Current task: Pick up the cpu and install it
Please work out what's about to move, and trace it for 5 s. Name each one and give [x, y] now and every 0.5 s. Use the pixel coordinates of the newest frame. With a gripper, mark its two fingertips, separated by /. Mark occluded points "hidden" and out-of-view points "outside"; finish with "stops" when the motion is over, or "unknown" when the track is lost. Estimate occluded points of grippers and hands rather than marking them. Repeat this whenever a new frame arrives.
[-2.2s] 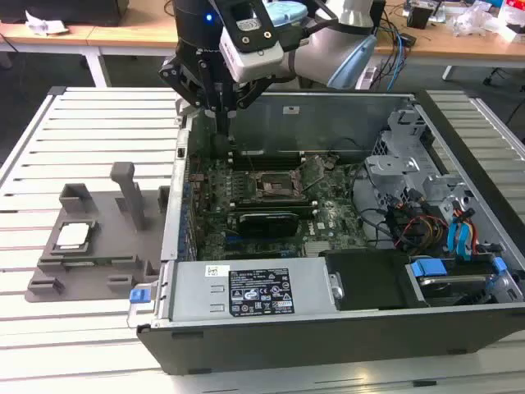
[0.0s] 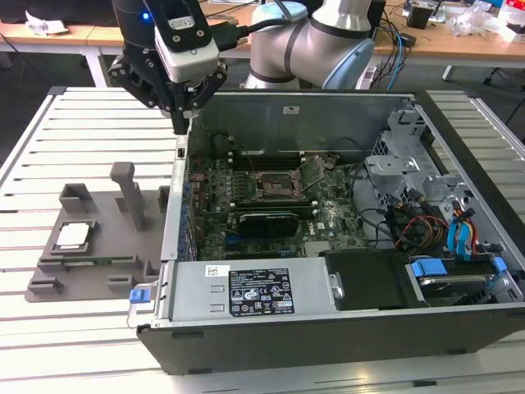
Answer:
gripper: [187, 132]/[187, 132] [177, 132]/[176, 132] [167, 132]/[167, 132] [161, 132]/[160, 132] [151, 132]/[151, 132] [143, 132]/[142, 132] [129, 132]/[129, 132] [117, 133]/[117, 133] [104, 133]/[104, 133] [93, 133]/[93, 133] [83, 133]/[82, 133]

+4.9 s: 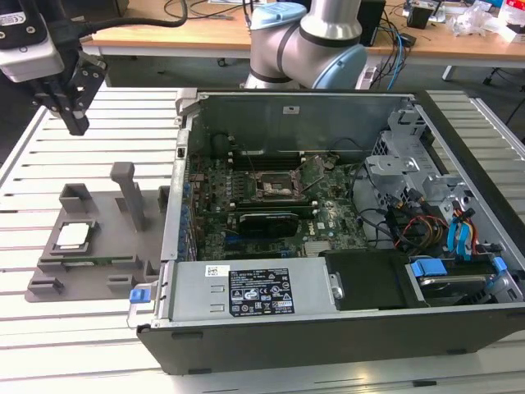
gripper: [86, 133]/[85, 133] [76, 133]/[76, 133] [64, 133]/[63, 133] [53, 133]/[53, 133] [43, 133]/[42, 133] [31, 133]/[30, 133] [26, 134]/[26, 134] [26, 134]/[25, 134] [25, 134]/[25, 134] [36, 133]/[12, 133] [44, 132]/[2, 131]

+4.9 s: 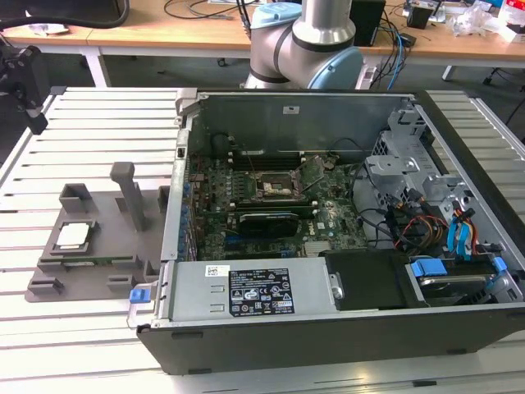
gripper: [43, 132]/[3, 131] [44, 133]/[3, 132] [45, 136]/[5, 135] [47, 138]/[7, 137] [49, 142]/[9, 141] [50, 144]/[11, 143] [51, 146]/[12, 145] [52, 148]/[13, 147] [53, 150]/[14, 149] [54, 152]/[16, 151] [56, 155]/[18, 154]

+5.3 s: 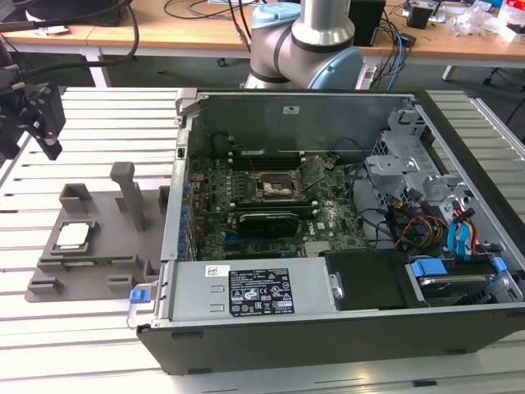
gripper: [57, 157]/[19, 156] [65, 158]/[27, 157] [64, 162]/[26, 162] [65, 164]/[27, 164] [66, 166]/[28, 166] [67, 167]/[29, 168] [68, 169]/[30, 169] [69, 171]/[32, 171] [70, 173]/[33, 173] [71, 174]/[34, 175] [72, 177]/[35, 177]

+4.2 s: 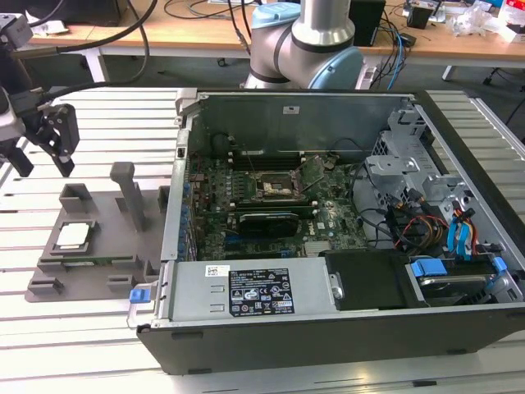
gripper: [70, 173]/[33, 174] [71, 175]/[34, 176] [73, 178]/[36, 178] [74, 181]/[38, 181] [75, 182]/[39, 182] [76, 184]/[41, 185] [77, 186]/[41, 186] [78, 187]/[42, 187] [78, 188]/[43, 188] stops

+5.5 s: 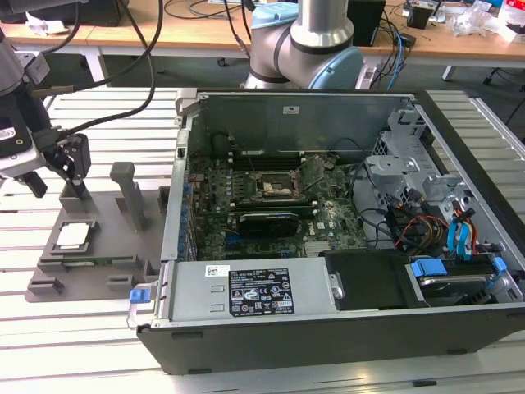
gripper: [81, 194]/[47, 194] [83, 196]/[48, 196] [83, 197]/[49, 197] [84, 199]/[50, 200] [87, 204]/[54, 204] [88, 206]/[55, 206] [89, 208]/[56, 208] [90, 210]/[58, 211] [88, 215]/[55, 217] [86, 220]/[53, 222] [88, 222]/[55, 225]

